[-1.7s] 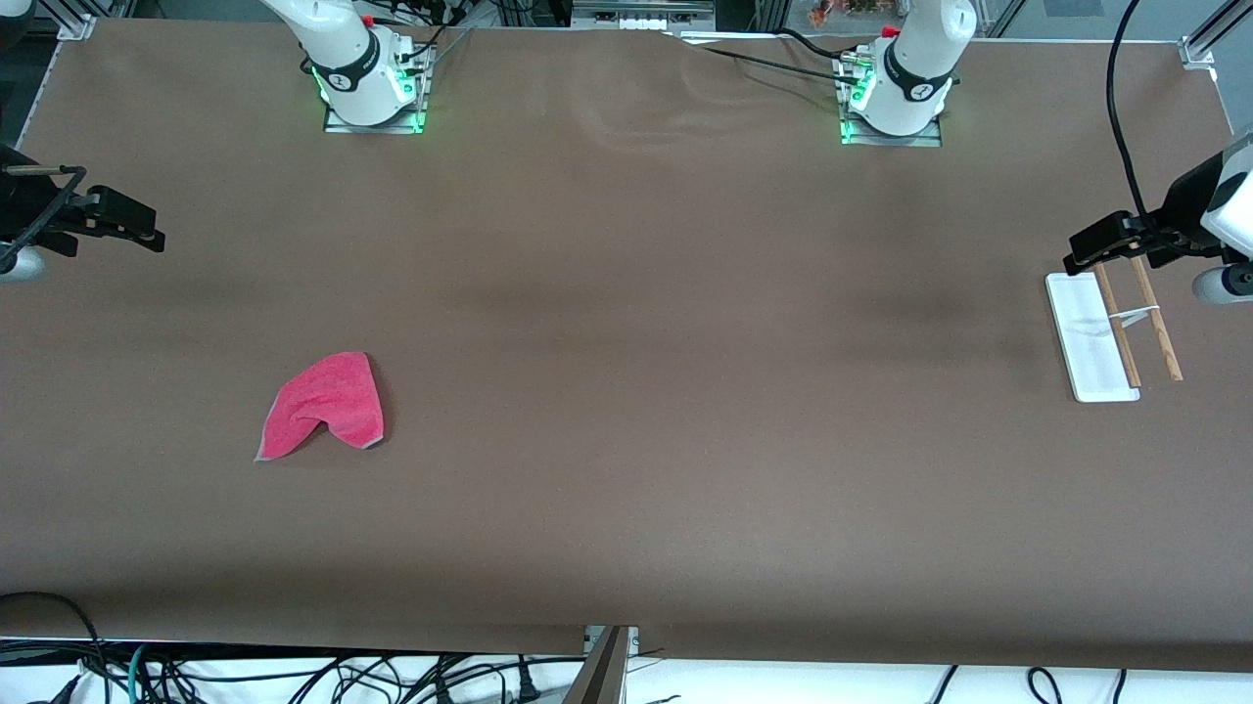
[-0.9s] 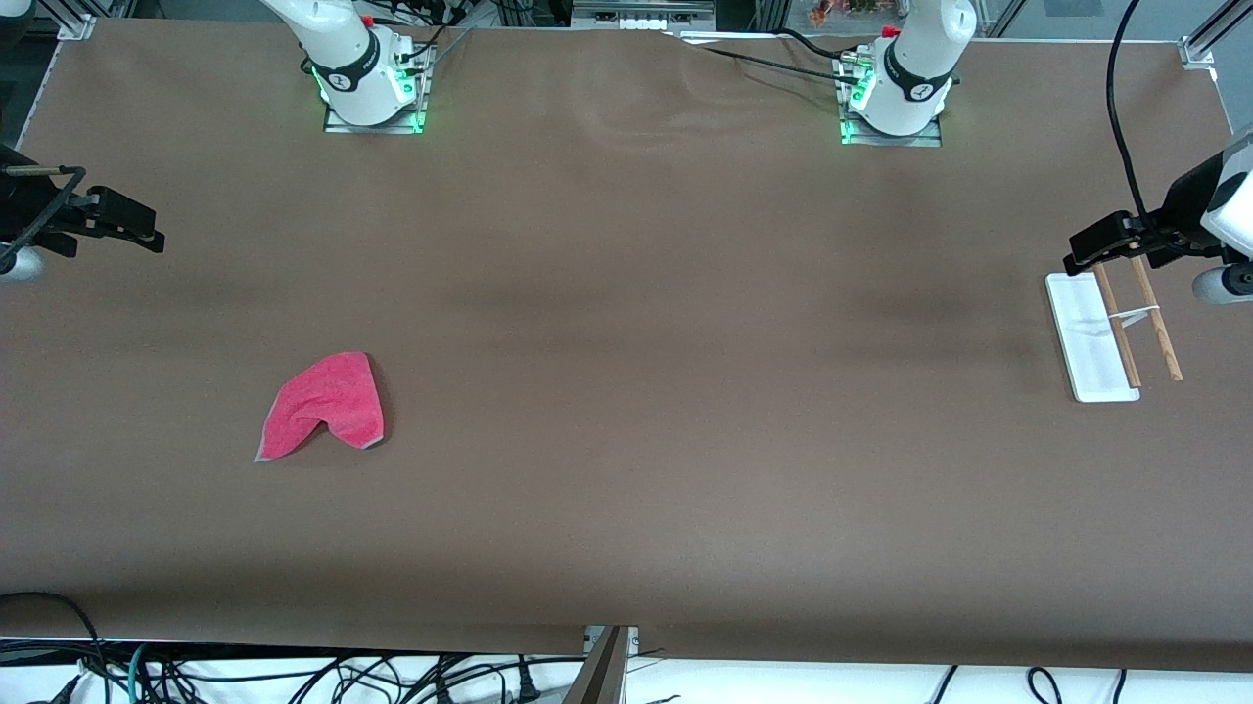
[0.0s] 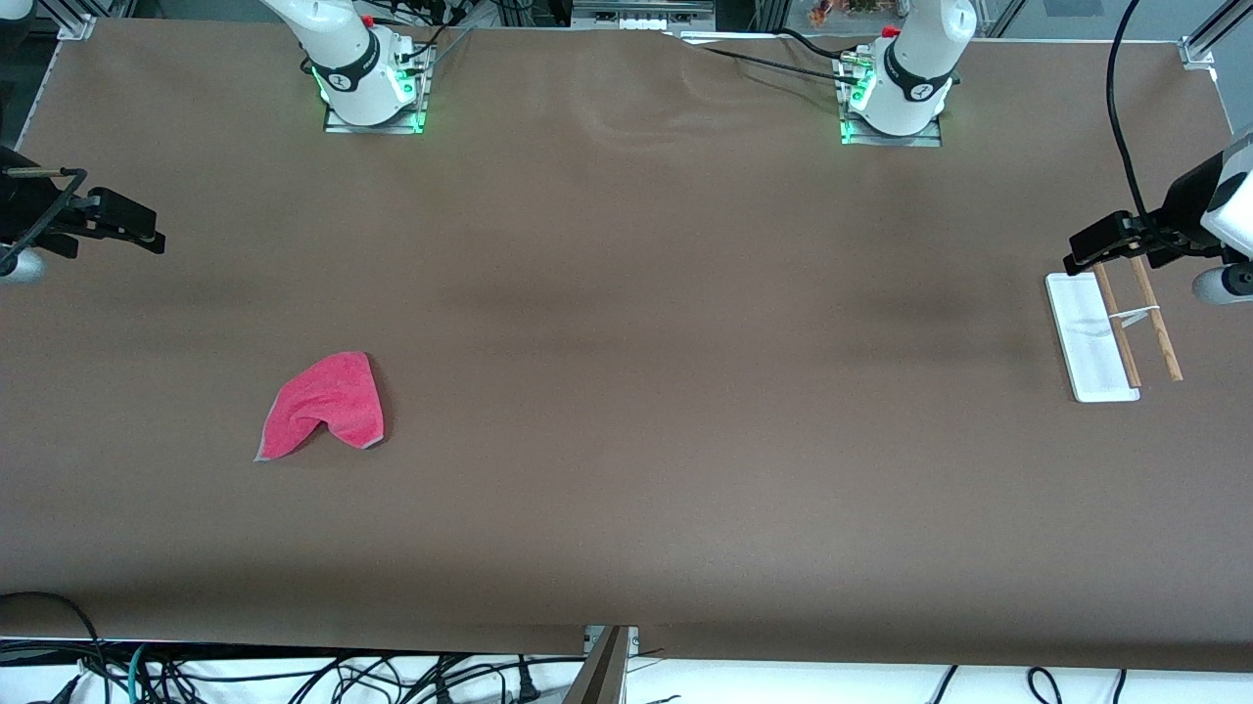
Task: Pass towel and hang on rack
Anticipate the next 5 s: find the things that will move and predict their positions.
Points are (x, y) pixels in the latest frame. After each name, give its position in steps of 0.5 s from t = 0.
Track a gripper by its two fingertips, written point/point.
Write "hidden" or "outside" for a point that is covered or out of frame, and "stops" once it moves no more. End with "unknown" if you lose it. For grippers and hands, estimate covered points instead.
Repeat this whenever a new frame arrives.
pink and grey towel: (325, 403) (325, 403) (325, 403) (325, 403) (325, 403) (325, 403) (325, 403) (325, 403) (329, 400) (328, 407) (368, 408)
robot's right gripper: (79, 250)/(159, 246) (79, 250)/(159, 247) (79, 250)/(159, 247) (79, 256)/(159, 252) (120, 308)/(194, 304) (181, 378)/(247, 374) (253, 434)/(312, 427) (288, 425)/(340, 419) (305, 408)/(343, 404) (320, 418)/(323, 418) (322, 419)/(325, 418)

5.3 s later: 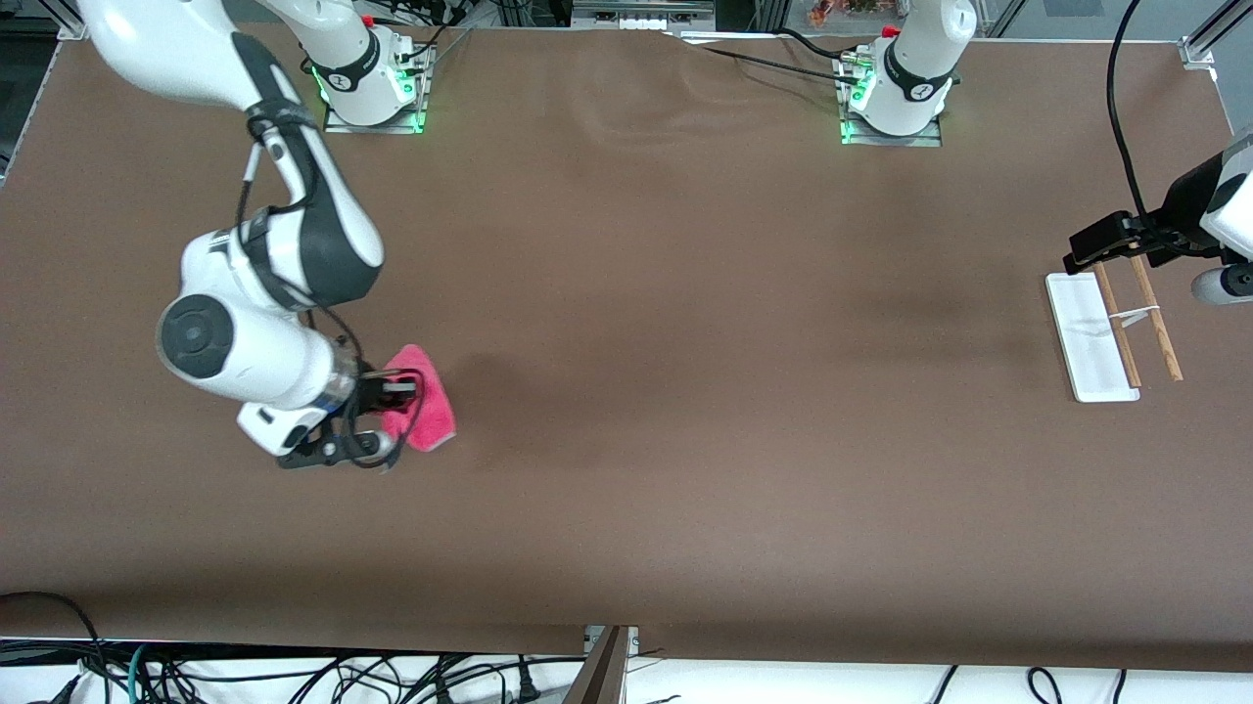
pink and grey towel: (415, 403) (555, 371) (640, 355) (661, 346) (679, 339) stops
robot's left gripper: (1068, 266)/(1144, 259) (1068, 267)/(1144, 259) (1064, 271)/(1139, 264) (1034, 275)/(1104, 285) (925, 294)/(974, 311) (814, 328)/(844, 340) (738, 345)/(766, 355) (717, 348)/(741, 355) (700, 345)/(720, 351) (695, 344)/(711, 347) (693, 342)/(695, 342)
robot's right gripper: (397, 408)/(401, 407) (538, 372)/(542, 372) (627, 351)/(631, 351) (643, 342)/(647, 342) (664, 335)/(668, 335) (671, 329)/(675, 329) stops

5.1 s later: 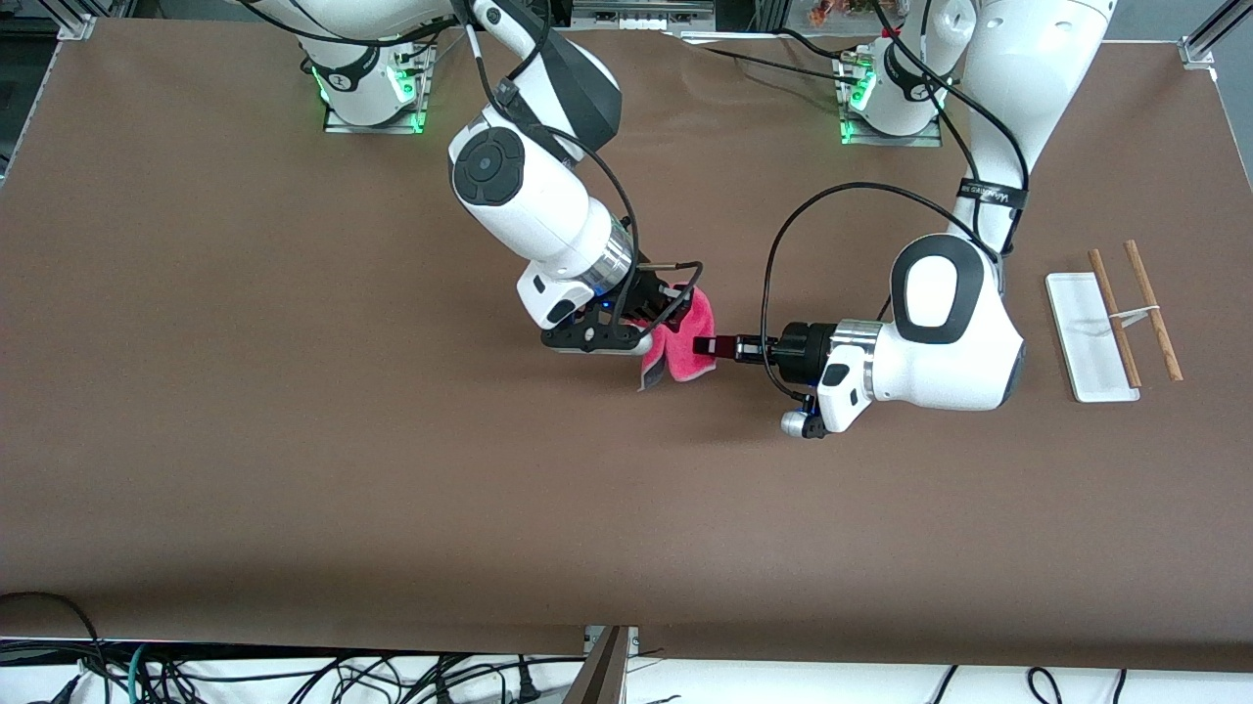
pink and grey towel: (679, 336) (719, 366) (775, 373) (875, 347) (1004, 330) (1081, 308) (1081, 305) (1081, 303) (1071, 312) (1115, 308) (1133, 301)
robot's left gripper: (694, 342)/(695, 342) (704, 350)/(705, 350) (749, 360)/(750, 360) (912, 335)/(913, 335) (1044, 306)/(1045, 306) (1119, 284)/(1120, 285) (1121, 283)/(1122, 284) (1125, 282)/(1126, 282) (1109, 294)/(1110, 295) (1169, 289)/(1170, 289) (1213, 277)/(1214, 278)
robot's right gripper: (671, 327)/(675, 327) (659, 329)/(682, 329) (634, 328)/(694, 329) (589, 339)/(650, 341) (448, 366)/(509, 366) (238, 369)/(301, 364) (82, 305)/(160, 308) (36, 268)/(123, 275) (55, 251)/(143, 255) (53, 228)/(139, 233) (75, 222)/(160, 225)

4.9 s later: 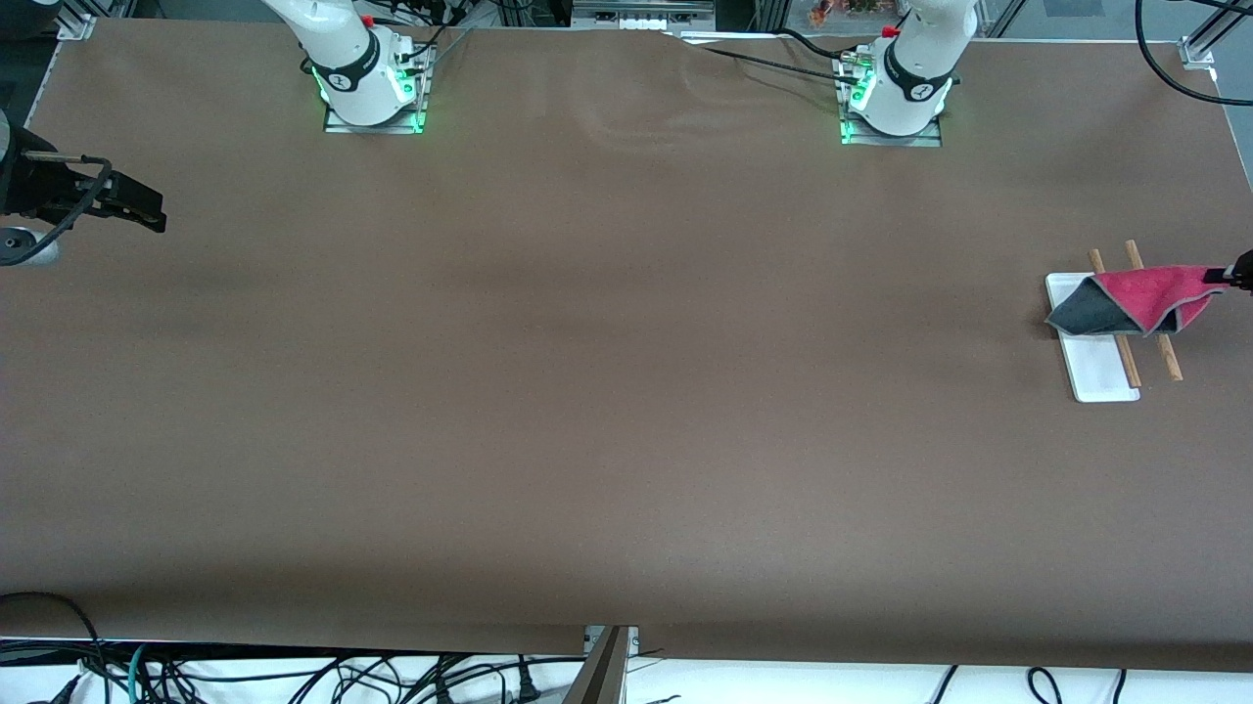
robot's left gripper: (1208, 278)/(1208, 279) (1216, 275)/(1217, 276) (1194, 293)/(1195, 294) (1205, 283)/(1207, 285) (1200, 275)/(1219, 294) outside (1251, 291)/outside (1152, 287)/(1218, 298) (1028, 281)/(1104, 286) (1025, 268)/(1096, 271) (1032, 273)/(1104, 275)

